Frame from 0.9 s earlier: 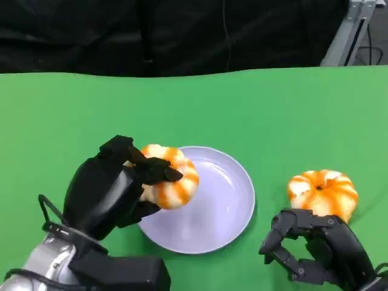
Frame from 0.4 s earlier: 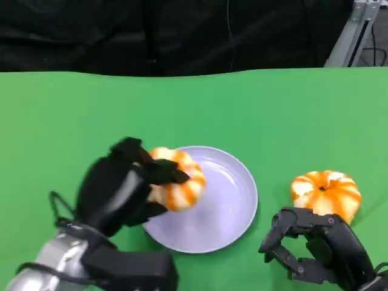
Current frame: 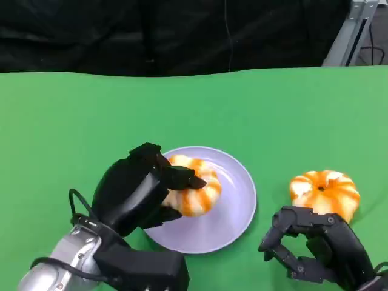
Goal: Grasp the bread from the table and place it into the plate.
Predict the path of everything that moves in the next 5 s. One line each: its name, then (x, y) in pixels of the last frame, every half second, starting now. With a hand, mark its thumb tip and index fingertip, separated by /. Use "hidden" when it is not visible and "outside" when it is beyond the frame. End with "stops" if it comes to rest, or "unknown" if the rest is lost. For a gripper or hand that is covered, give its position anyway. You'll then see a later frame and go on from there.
orange striped bread bun: (189, 186) (188, 188) (189, 191) (190, 191) (192, 192) (190, 183) (208, 224) stops
left robot hand: (184, 212)/(206, 184) (182, 215)/(205, 184) (182, 222)/(204, 180) (189, 222)/(205, 173) (195, 221)/(206, 167) (193, 211)/(201, 154) (193, 204)/(199, 149) (188, 204)/(193, 149) (176, 193)/(179, 133) (167, 192)/(170, 131) (154, 196)/(157, 136)

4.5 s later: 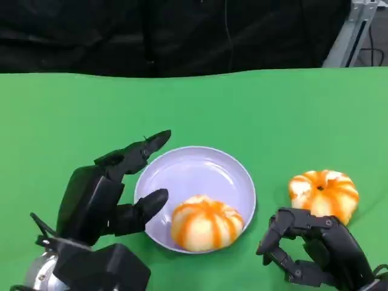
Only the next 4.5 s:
left robot hand: (167, 192)/(170, 131) (154, 196)/(157, 136) (141, 200)/(143, 140) (130, 204)/(131, 145) (131, 205)/(127, 149) (131, 205)/(122, 154) (132, 206)/(119, 157) (132, 206)/(119, 157) (132, 206)/(119, 157) (111, 213)/(116, 198)

